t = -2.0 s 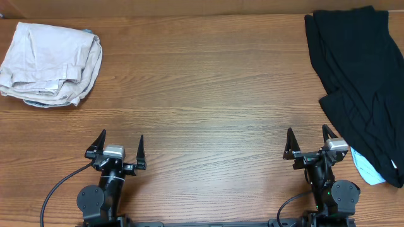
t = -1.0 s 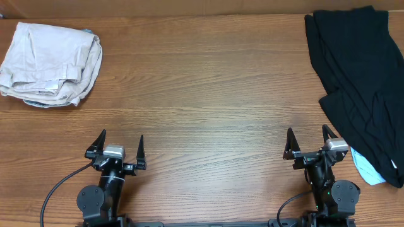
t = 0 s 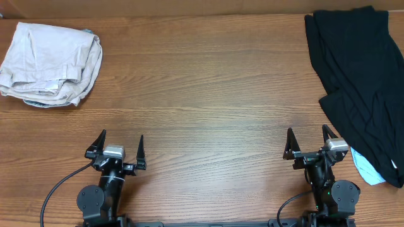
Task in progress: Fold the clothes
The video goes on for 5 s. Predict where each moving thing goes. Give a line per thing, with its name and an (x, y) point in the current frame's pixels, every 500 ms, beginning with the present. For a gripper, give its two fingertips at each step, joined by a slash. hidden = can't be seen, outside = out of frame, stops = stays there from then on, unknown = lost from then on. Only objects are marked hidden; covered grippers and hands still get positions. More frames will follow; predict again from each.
robot's left gripper: (106, 132)/(141, 136) (106, 132)/(141, 136) (106, 132)/(141, 136) (106, 132)/(141, 136) (106, 132)/(141, 136) (107, 132)/(142, 137) (95, 113)/(134, 119) (96, 87)/(130, 88) (124, 90)/(149, 90) (141, 88)/(167, 92) (143, 86)/(168, 91)
robot's right gripper: (290, 130)/(323, 126) (290, 130)/(323, 126) (290, 130)/(323, 126) (290, 130)/(323, 126) (290, 130)/(323, 126) (285, 132)/(317, 125) (301, 110)/(337, 106) (296, 74)/(328, 78) (336, 84)/(359, 107) (365, 101)/(382, 122) (370, 110)/(386, 128)

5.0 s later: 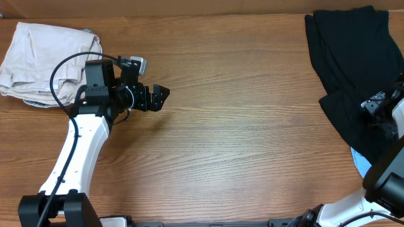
black t-shirt: (360, 79) (360, 79) (360, 79) (359, 77) (306, 71) (272, 82) (267, 82) (266, 83) (264, 82) (263, 81) (224, 84)
robot's left gripper: (143, 86)/(168, 91) (143, 85)/(169, 91) (143, 82)/(168, 87) (142, 76)/(168, 83) (115, 52)/(143, 57) (95, 59)/(124, 60) (100, 65)/(127, 65) (169, 80)/(192, 91) (191, 94)/(210, 108) (197, 100)/(197, 100) (136, 88)/(144, 89)
robot's right gripper: (370, 110)/(386, 128) (365, 126)/(373, 134) (370, 126)/(370, 126) (366, 84)/(366, 84) (252, 80)/(255, 80) (181, 136)/(187, 131) (212, 99)/(235, 96) (260, 84)/(285, 90) (285, 80)/(309, 89) (285, 80)/(309, 89) (279, 81)/(302, 91)

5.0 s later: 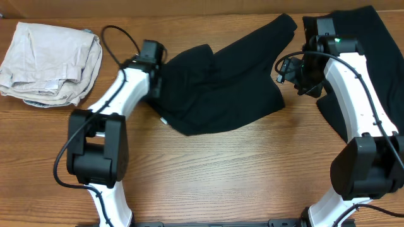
black t-shirt: (224, 84) (216, 84) (216, 84) (215, 86) (209, 95) (192, 113) (189, 125) (189, 125) (190, 125) (191, 123) (193, 121)
robot's left gripper: (136, 88)/(144, 89) (117, 48)/(143, 52) (128, 47)/(155, 51) (130, 48)/(156, 51) (129, 47)/(157, 50) (104, 41)/(137, 43) (90, 45)/(124, 44) (130, 42)/(161, 47) (137, 42)/(168, 48) (137, 42)/(167, 48) (137, 37)/(168, 43)
robot's right gripper: (279, 81)/(302, 91) (266, 103)/(284, 110) (266, 103)/(278, 107) (270, 122)/(270, 122) (242, 156)/(242, 156) (197, 202)/(197, 202) (199, 141)/(221, 141) (287, 75)/(307, 87) (298, 80)/(309, 88) (298, 83)/(298, 83) (288, 40)/(288, 40)

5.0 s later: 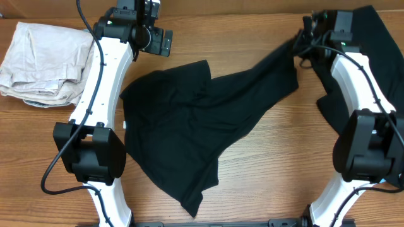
black t-shirt: (193, 121) (201, 115) (202, 109) (199, 111) (198, 112) (198, 112) (201, 113) (209, 117) (212, 121) stops
robot's left gripper: (137, 37)/(168, 43) (137, 36)/(168, 42) (137, 36)/(168, 42) (135, 41)/(166, 47) (135, 42)/(166, 49) (135, 42)/(166, 49) (135, 43)/(166, 49) (133, 50)/(163, 57) (130, 62)/(160, 69) (159, 85)/(160, 85) (164, 96)/(164, 96)
robot's right gripper: (288, 40)/(288, 40) (265, 9)/(265, 9) outside (299, 43)/(321, 61) (294, 82)/(306, 91) (284, 82)/(296, 91) (295, 100)/(295, 100) (318, 137)/(319, 138) (316, 156)/(323, 160) (292, 124)/(304, 132) (286, 118)/(299, 126)

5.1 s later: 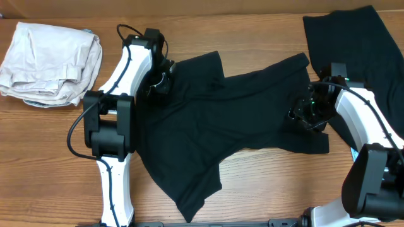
black t-shirt: (214, 122) (206, 117) (201, 114) (201, 114) (201, 114) (201, 114) (201, 114) (201, 114) (202, 112) (205, 108) (208, 103)
robot's left gripper: (163, 97)/(163, 97) (138, 73)/(141, 73) (119, 52)/(134, 54) (149, 80)/(167, 85) (136, 78)/(161, 81) (135, 88)/(169, 93) (163, 159)/(189, 164) (157, 196)/(181, 195) (164, 206)/(181, 205) (168, 185)/(168, 185) (139, 128)/(139, 128)
robot's right gripper: (286, 117)/(298, 125) (286, 117)/(298, 125) (286, 99)/(298, 107) (276, 102)/(288, 108) (296, 108)/(311, 117) (303, 131)/(322, 144) (301, 114)/(326, 133) (297, 110)/(321, 128) (297, 109)/(321, 128) (297, 108)/(321, 126) (292, 121)/(313, 137)

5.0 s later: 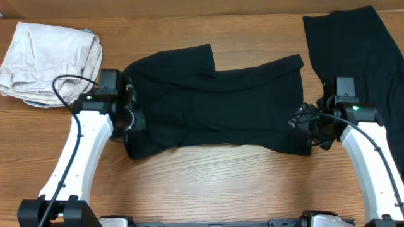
black t-shirt: (208, 103) (206, 103) (206, 103) (205, 100) (205, 82) (212, 63) (214, 95) (196, 48) (174, 4) (191, 17) (196, 45)
robot's left gripper: (139, 128)/(139, 128) (122, 117)/(122, 117) (122, 116)/(122, 116) (122, 115)/(122, 115) (105, 67)/(105, 67) (45, 21)/(45, 21) (8, 11)/(8, 10) outside outside (80, 13)/(80, 13) (99, 62)/(99, 62)
robot's right gripper: (292, 121)/(313, 137) (290, 129)/(304, 139) (290, 138)/(301, 146) (295, 140)/(295, 140) (321, 84)/(321, 84) outside outside outside outside outside/(315, 0) (324, 41)/(324, 41)

